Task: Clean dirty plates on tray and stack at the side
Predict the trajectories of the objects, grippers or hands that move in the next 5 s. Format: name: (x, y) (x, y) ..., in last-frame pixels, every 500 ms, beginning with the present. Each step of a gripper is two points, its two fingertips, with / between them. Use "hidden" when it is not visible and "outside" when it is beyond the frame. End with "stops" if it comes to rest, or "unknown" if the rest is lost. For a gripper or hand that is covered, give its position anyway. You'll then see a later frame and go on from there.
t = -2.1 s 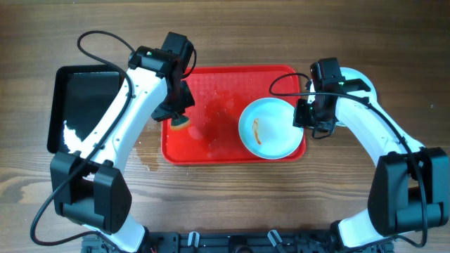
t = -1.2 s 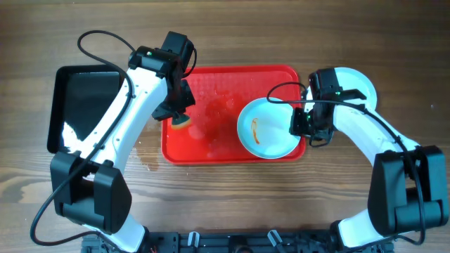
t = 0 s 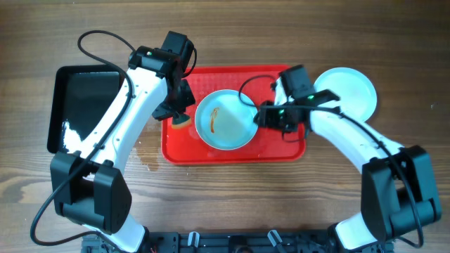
green and orange sponge: (181, 122) (183, 118) (186, 114) (202, 122) (216, 125) (218, 127) (221, 127) (226, 127) (227, 128) (228, 126) (223, 125)
robot's left gripper: (175, 111)/(175, 111) (178, 110)/(178, 110) (180, 105)/(180, 105) (201, 112)/(201, 112) (217, 116)/(217, 116) (218, 115)/(218, 115) (221, 117)/(221, 117) (227, 116)/(227, 116) stops
robot's right gripper: (256, 120)/(268, 123) (253, 122)/(262, 123) (258, 121)/(258, 121) (252, 113)/(252, 113) (247, 120)/(248, 120) (253, 127)/(253, 127) (259, 119)/(259, 120) (252, 120)/(253, 120) stops

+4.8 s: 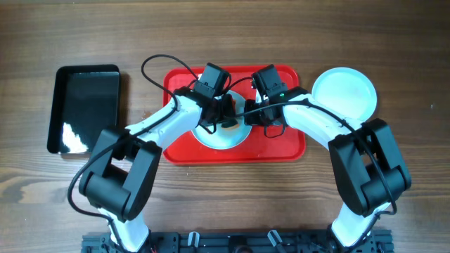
light blue plate with sauce smear: (221, 119) (222, 119) (219, 119) (218, 118) (217, 119) (214, 121) (216, 122) (217, 123) (211, 123) (216, 120) (235, 109)
green and orange sponge: (229, 124) (215, 127) (210, 117) (212, 110) (211, 113) (203, 120) (209, 123) (215, 127) (195, 127) (192, 105) (184, 113)
robot's left gripper: (229, 114)/(229, 114) (208, 122)/(208, 122) (191, 119)/(191, 119) (213, 100)/(213, 100) (206, 105)/(206, 105) (187, 115)/(187, 115) (197, 97)/(197, 97) (217, 116)/(217, 116) (182, 124)/(182, 124) (166, 97)/(166, 97) (178, 103)/(178, 103)
robot's right gripper: (250, 119)/(250, 119) (250, 119)/(250, 119) (247, 119)/(248, 119) (247, 119)/(248, 119) (248, 119)/(248, 119) (244, 121)/(244, 121) (246, 120)/(246, 120) (247, 120)/(247, 120) (241, 123)/(241, 123) (247, 120)/(247, 120) (266, 113)/(266, 113)

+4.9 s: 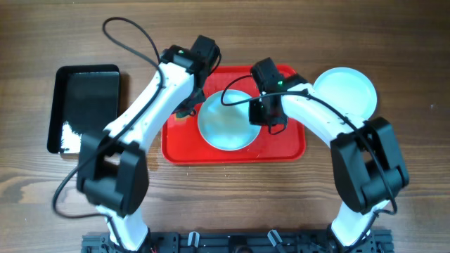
light blue plate with sauce smear: (229, 120) (259, 65) (281, 58) (281, 62) (278, 79) (285, 87) (318, 83) (353, 80) (343, 96) stops
green and orange sponge: (183, 112) (191, 117) (192, 117) (192, 117) (191, 119) (191, 118) (192, 118) (192, 118) (192, 117) (172, 111) (124, 102)
robot's left gripper: (176, 104)/(176, 104) (186, 106)/(186, 106) (186, 107)/(186, 107) (186, 108)/(186, 108) (185, 109)/(185, 109) (186, 108)/(186, 108) (186, 108)/(186, 108) (186, 108)/(186, 108) (186, 108)/(186, 108) (177, 102)/(178, 102) (107, 92)/(108, 91)
robot's right gripper: (260, 121)/(261, 121) (299, 63)/(299, 63) (313, 57)/(313, 57) (304, 56)/(304, 56) (300, 74)/(301, 74) (313, 92)/(313, 92) (375, 71)/(376, 71) (383, 100)/(383, 100) (359, 100)/(377, 115) (315, 80)/(336, 97) (256, 103)/(283, 111)

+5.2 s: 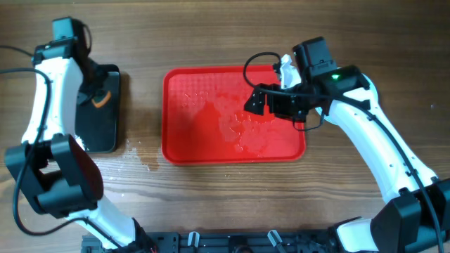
green and orange sponge: (101, 98) (94, 111) (91, 115) (92, 112) (92, 110) (94, 112) (93, 112) (94, 114) (95, 115) (93, 114) (90, 112)
robot's left gripper: (91, 91)/(91, 91) (77, 116)/(92, 98) (86, 107)/(91, 101) (91, 109)/(91, 109) (83, 103)/(83, 103) (81, 103)/(82, 102) (83, 108)/(83, 108) (85, 104)/(87, 101) (95, 119)/(98, 115) (65, 91)/(71, 85) (76, 110)/(81, 104)

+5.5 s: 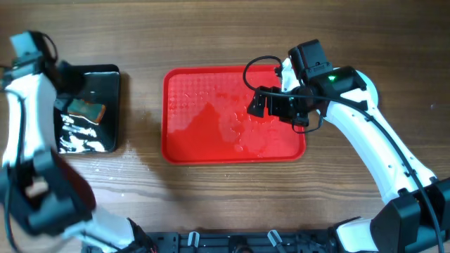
robot's left gripper: (70, 90)/(78, 79) (67, 102)/(88, 68) (79, 124)/(100, 89) stops
robot's right gripper: (248, 112)/(279, 119) (275, 135)/(310, 139) (306, 168)/(344, 169) (306, 168)/(344, 168) (316, 145)/(355, 145) (329, 134)/(368, 131) (320, 128)/(357, 124) (316, 132)/(354, 126) (320, 130)/(359, 127) stops

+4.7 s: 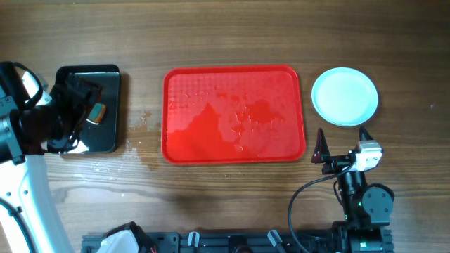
robot's left gripper: (79, 124)/(100, 89) (79, 141)/(102, 106) (114, 143)/(145, 129) (124, 139)/(155, 135) (122, 134)/(153, 133) (121, 134)/(157, 136) (116, 134)/(154, 136) stops

